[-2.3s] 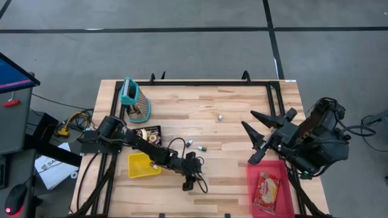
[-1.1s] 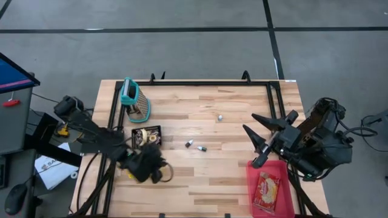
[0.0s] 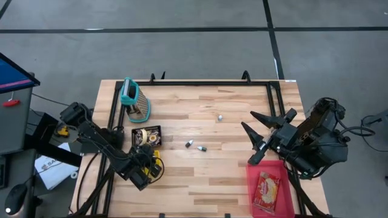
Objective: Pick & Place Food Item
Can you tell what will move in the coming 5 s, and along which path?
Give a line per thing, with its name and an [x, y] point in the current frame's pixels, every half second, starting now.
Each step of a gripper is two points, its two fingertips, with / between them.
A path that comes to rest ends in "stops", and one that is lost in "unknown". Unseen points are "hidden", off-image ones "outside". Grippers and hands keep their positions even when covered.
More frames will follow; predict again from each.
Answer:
robot's left gripper: [155, 156]/[157, 158] [154, 156]/[158, 159] [172, 152]/[175, 157] [189, 133]/[192, 137] [190, 136]/[194, 142] [190, 138]/[194, 143] [188, 138]/[192, 142] [188, 139]/[191, 144] [188, 133]/[188, 139] [190, 139]/[185, 144] [187, 142]/[182, 147]

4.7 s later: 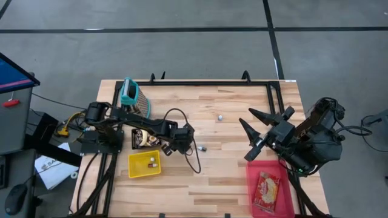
small dark bottle with white cap: hidden hidden hidden hidden hidden hidden [153, 159] [151, 162] [151, 162] hidden [153, 168]
robot's left gripper: [188, 140]/[182, 145] [188, 143]/[183, 147] [187, 145]/[183, 149] [184, 147]/[182, 151] [187, 150]/[186, 153] [185, 148]/[185, 151] [159, 156]/[159, 159] [150, 163]/[151, 166] [151, 161]/[152, 165] [160, 164]/[161, 170] [175, 135]/[175, 141]
robot's right gripper: [240, 118]/[249, 109] [240, 117]/[248, 109] [240, 117]/[248, 109] [240, 118]/[248, 109] [240, 118]/[248, 109] [240, 118]/[248, 109] [240, 118]/[248, 110] [240, 119]/[248, 110] [240, 118]/[248, 110] [240, 120]/[248, 111] [218, 153]/[222, 145]

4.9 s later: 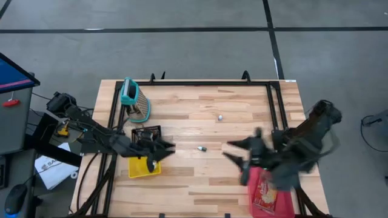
small green bottle with white cap: [202, 148] hidden [202, 148] hidden hidden hidden hidden [195, 154] [185, 162] [179, 167] [178, 165]
robot's left gripper: [176, 146]/[175, 151] [162, 100]/[163, 109] [146, 93]/[147, 103] [143, 92]/[143, 102] [147, 95]/[146, 103] [148, 95]/[146, 103] [148, 95]/[146, 103] [151, 102]/[150, 110] [166, 144]/[166, 153] [176, 155]/[175, 167] [176, 159]/[174, 170]
robot's right gripper: [224, 150]/[228, 141] [194, 156]/[197, 149] [194, 151]/[197, 145] [202, 146]/[205, 138] [203, 150]/[206, 143] [203, 152]/[207, 144] [204, 150]/[206, 146] [193, 160]/[194, 157] [182, 165]/[182, 163] [182, 171]/[182, 169] [181, 170]/[181, 168]

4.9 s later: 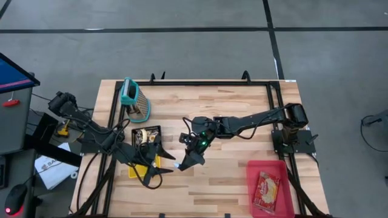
small green bottle with white cap: [178, 166] [177, 164] [176, 163] [175, 163] [175, 163] [174, 163] [173, 163] [163, 162] [152, 162] hidden [149, 166]
robot's left gripper: [176, 159]/[174, 171] [178, 159]/[176, 170] [178, 161]/[177, 166] [177, 164]/[177, 166] [177, 164]/[177, 168] [177, 161]/[175, 169] [176, 163]/[175, 166] [176, 163]/[175, 166] [162, 158]/[162, 161] [147, 166]/[148, 168] [146, 159]/[148, 163]
robot's right gripper: [181, 170]/[181, 169] [179, 167]/[179, 166] [179, 167]/[178, 165] [178, 167]/[177, 166] [177, 167]/[177, 166] [176, 166]/[176, 165] [177, 167]/[176, 165] [176, 168]/[175, 164] [187, 178]/[187, 172] [192, 176]/[193, 168] [194, 174]/[197, 166]

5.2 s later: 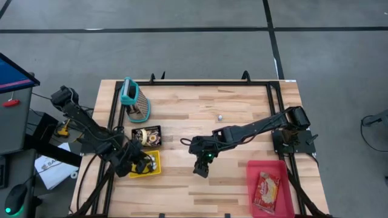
robot's left gripper: [147, 157]/[150, 162] [161, 159]/[160, 166] [164, 136]/[163, 143] stops
robot's right gripper: [194, 173]/[196, 165] [206, 139]/[213, 133] [220, 121]/[227, 117] [215, 120]/[222, 115] [216, 116]/[222, 113] [216, 119]/[221, 115] [217, 118]/[222, 115] stops

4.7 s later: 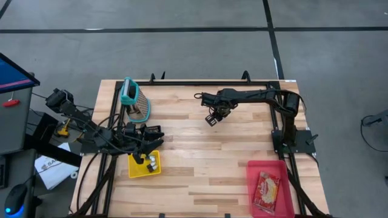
small blue bottle with white cap: [220, 118] hidden hidden hidden [198, 145] [197, 146] [196, 145] [196, 145] [195, 144] [195, 142] [193, 140]
robot's left gripper: [164, 134]/[163, 141] [164, 134]/[163, 141] [165, 144]/[164, 151] [182, 149]/[184, 160] [194, 143]/[198, 157] [195, 142]/[198, 154] [197, 139]/[200, 149] [198, 141]/[199, 147] [197, 140]/[199, 145] [197, 138]/[198, 142] [195, 137]/[197, 141]
robot's right gripper: [220, 117]/[221, 116] [219, 118]/[220, 117] [215, 125]/[216, 124] [209, 133]/[209, 132] [202, 142]/[202, 142] [200, 144]/[201, 143] [200, 143]/[200, 142] [200, 143]/[200, 142] [199, 142]/[199, 142] [199, 142]/[199, 141] [197, 139]/[197, 138]

